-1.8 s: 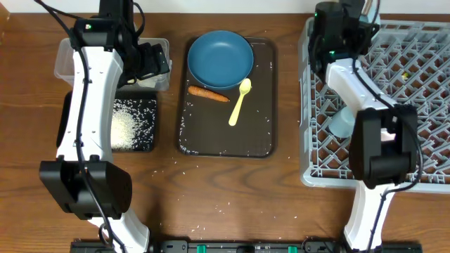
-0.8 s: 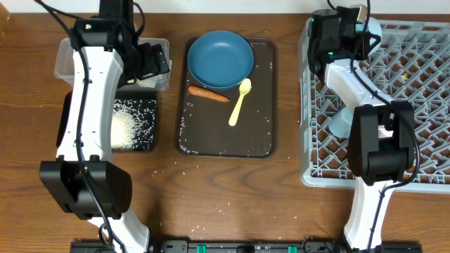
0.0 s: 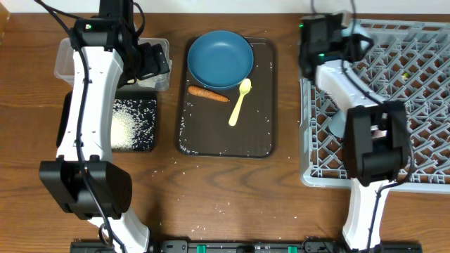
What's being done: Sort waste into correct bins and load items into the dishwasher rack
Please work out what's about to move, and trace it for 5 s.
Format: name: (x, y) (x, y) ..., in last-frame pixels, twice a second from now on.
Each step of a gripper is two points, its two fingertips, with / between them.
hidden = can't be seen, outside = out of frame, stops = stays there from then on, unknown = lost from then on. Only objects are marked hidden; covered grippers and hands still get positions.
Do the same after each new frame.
light blue bowl: (356, 39) (340, 59) stops
dark blue plate: (220, 59) (220, 59) (220, 59) (221, 61) (223, 70) (302, 25) hidden (423, 62) (416, 56) (408, 49) (414, 46)
orange carrot: (207, 93) (207, 93) (207, 93) (206, 98) (201, 119) (204, 141) stops
robot's right gripper: (352, 46)/(370, 42) (305, 43)/(327, 37) (241, 65)/(264, 66) (247, 75)/(254, 77) (257, 73)/(257, 73) (345, 20)/(345, 20) outside outside outside outside outside

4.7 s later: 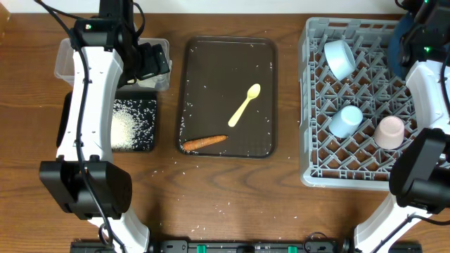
dark blue plate: (404, 46) (421, 46) (437, 46) hidden (405, 65) stops
yellow plastic spoon: (245, 105) (245, 105) (245, 105) (245, 105) (245, 105) (245, 105) (246, 105) (247, 105) (263, 89) (332, 67) (316, 99)
robot's right gripper: outside outside (424, 39)/(446, 23) (391, 32)/(427, 14) (308, 28)/(343, 9) (239, 88)/(252, 88) (244, 104)/(253, 105) (248, 102)/(248, 102) (267, 82)/(267, 82) (330, 66)/(330, 66) (315, 88)/(333, 87)

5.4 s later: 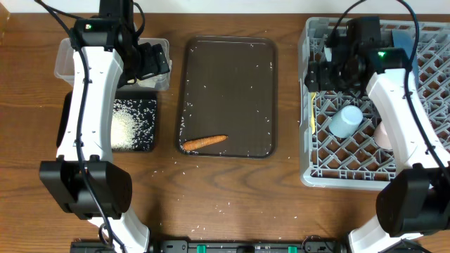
orange carrot: (205, 142) (205, 142) (205, 142) (205, 143) (205, 143) (205, 143) (205, 143) (204, 142) (181, 121) (136, 115) (116, 123)
robot's left gripper: (127, 80)/(161, 69) (138, 80)/(169, 64) (181, 134)/(200, 114) (194, 142)/(205, 123) (196, 142)/(205, 124) (207, 146)/(216, 128) (203, 149)/(212, 132) (206, 143)/(209, 138) (193, 122)/(196, 118) (123, 111)/(125, 106) (118, 135)/(121, 125)
robot's right gripper: (305, 81)/(338, 80) (318, 78)/(354, 79) (331, 72)/(370, 75) stops

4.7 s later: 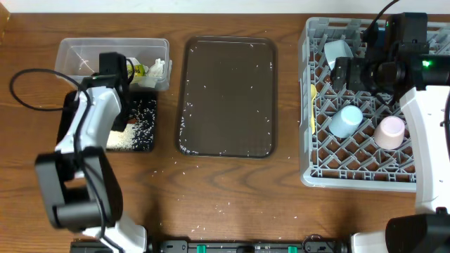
orange carrot: (116, 119) (116, 126) (117, 130) stops
robot's left gripper: (115, 121)/(117, 117) (116, 138)/(121, 122) (95, 116)/(113, 87) (82, 110)/(103, 79) (83, 110)/(104, 79) (82, 110)/(105, 79) (82, 110)/(105, 79) (82, 110)/(105, 79) (82, 110)/(105, 79) (80, 111)/(102, 79) (87, 120)/(117, 97)
robot's right gripper: (332, 75)/(370, 78) (332, 74)/(371, 77) (335, 75)/(369, 77) (383, 82)/(441, 85) (420, 151)/outside (374, 105)/(426, 111) (341, 137)/(381, 140) (331, 142)/(369, 144) stops

